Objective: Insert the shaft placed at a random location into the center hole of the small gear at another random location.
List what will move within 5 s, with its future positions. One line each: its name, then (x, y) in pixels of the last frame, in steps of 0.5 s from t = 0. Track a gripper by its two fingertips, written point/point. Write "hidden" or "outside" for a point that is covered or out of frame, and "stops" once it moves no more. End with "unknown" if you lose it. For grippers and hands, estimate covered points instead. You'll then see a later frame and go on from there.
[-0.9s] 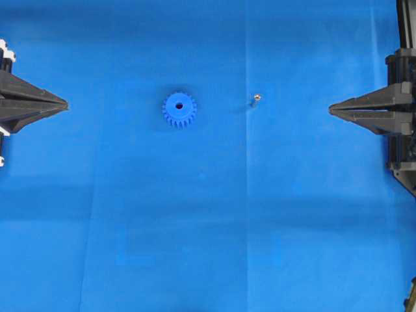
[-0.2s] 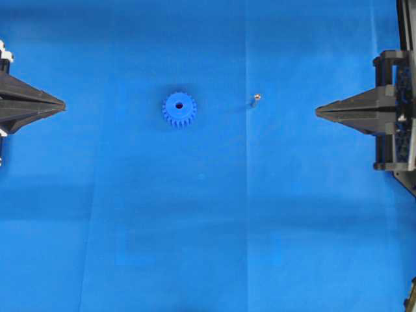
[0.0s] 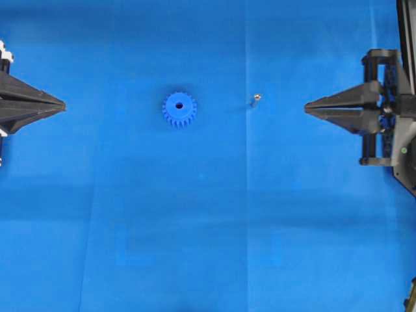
small metal shaft: (256, 100) (256, 100) (256, 100) (256, 100) (256, 100) (254, 97) (230, 91) (193, 99) (181, 103) stops
robot's right gripper: (311, 110)/(311, 103) (273, 122)/(278, 84) (248, 119)/(256, 86) (246, 110)/(257, 82) (251, 96)/(253, 93) (250, 93)/(252, 90) (226, 84)/(227, 80) (182, 96)/(183, 92) (172, 99)/(173, 96) (172, 100)/(173, 97) (171, 92)/(172, 88)

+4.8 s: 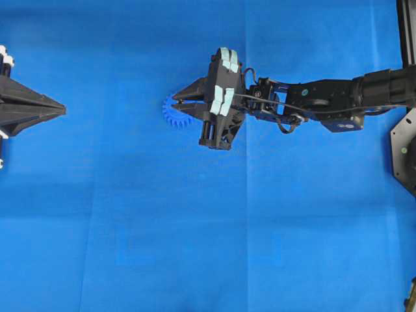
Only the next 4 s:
robot's right gripper: (172, 99)/(173, 96) (171, 89)/(172, 85) (171, 98)/(172, 94) (172, 102)/(173, 98) (172, 102)/(173, 99) (166, 115)/(175, 82) (173, 105)/(182, 70) (227, 112)/(235, 77) (279, 110)/(286, 72)

